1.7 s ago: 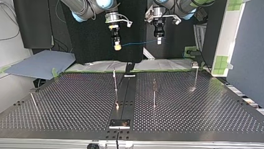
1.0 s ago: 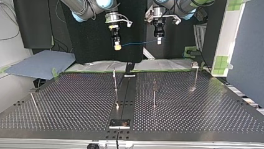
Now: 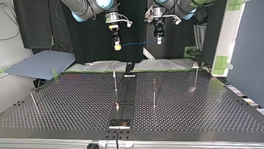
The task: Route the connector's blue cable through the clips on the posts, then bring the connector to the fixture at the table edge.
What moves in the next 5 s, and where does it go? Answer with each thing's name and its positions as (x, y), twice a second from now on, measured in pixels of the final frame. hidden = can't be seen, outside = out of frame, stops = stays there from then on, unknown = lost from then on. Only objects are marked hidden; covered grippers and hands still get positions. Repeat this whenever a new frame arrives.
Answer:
blue cable with connector: (139, 43) (139, 43) (139, 42) (139, 42) (139, 43) (139, 46) (140, 49) (139, 57) (139, 67) (140, 72) (141, 75)
robot's left gripper: (159, 43) (159, 43) (159, 43) (159, 43) (157, 42) (157, 40) (159, 44) (160, 57) (166, 70) (170, 75) (172, 78)
robot's right gripper: (118, 47) (118, 47) (117, 44) (117, 44) (117, 44) (117, 45) (117, 54) (113, 63) (110, 67) (109, 73) (110, 75)

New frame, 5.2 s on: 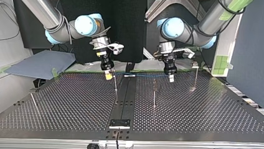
blue cable with connector: (141, 75) (143, 77) (142, 78) (141, 78) (141, 79) (140, 82) (138, 85) (138, 85) (138, 85) (136, 83) (136, 83)
robot's left gripper: (172, 81) (172, 83) (172, 84) (170, 86) (171, 91) (172, 94) (171, 94) (170, 94) (171, 90) (165, 85) (163, 81)
robot's right gripper: (110, 75) (112, 77) (113, 77) (110, 78) (109, 80) (107, 82) (103, 84) (103, 84) stops

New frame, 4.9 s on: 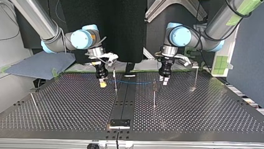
robot's left gripper: (163, 82) (163, 81) (162, 79) (162, 79) (160, 78) (158, 78) (158, 77) (154, 75) (147, 76) (139, 76) (139, 79)

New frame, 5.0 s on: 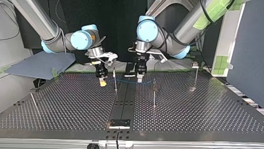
blue cable with connector: (135, 83) (135, 83) (135, 82) (135, 82) (135, 83) (135, 82) (134, 81) (133, 79) (133, 77) (133, 72) (133, 67)
robot's left gripper: (139, 79) (141, 83) (146, 85) (145, 86) (144, 86) (142, 86) (140, 87) (142, 86) (139, 82) (135, 74) (135, 70)
robot's right gripper: (104, 82) (105, 81) (105, 81) (105, 81) (105, 81) (105, 81) (104, 81) (103, 81) (103, 78) (104, 74) (104, 70)

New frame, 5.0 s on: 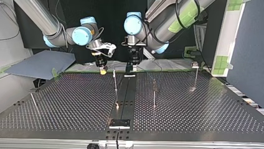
blue cable with connector: (133, 67) (132, 65) (132, 63) (131, 61) (131, 61) (130, 61) (130, 62) (129, 63) (128, 63) (127, 64) (127, 67)
robot's left gripper: (135, 70) (131, 67) (131, 66) (129, 65) (129, 64) (127, 65) (127, 65) (128, 66) (126, 66) (126, 67) (126, 69)
robot's right gripper: (104, 70) (103, 64) (98, 62) (96, 62) (96, 61) (94, 63) (92, 65) (89, 66) (89, 66) (86, 67) (86, 68)

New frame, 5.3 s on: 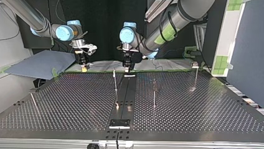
blue cable with connector: (126, 69) (126, 70) (126, 71) (125, 72) (125, 74) stops
robot's left gripper: (127, 71) (128, 74) (128, 74) (127, 74) (127, 76) (127, 80) (127, 81) (123, 77) (121, 73) (119, 72) (117, 69)
robot's right gripper: (86, 69) (85, 69) (85, 70) (84, 70) (84, 71) stops

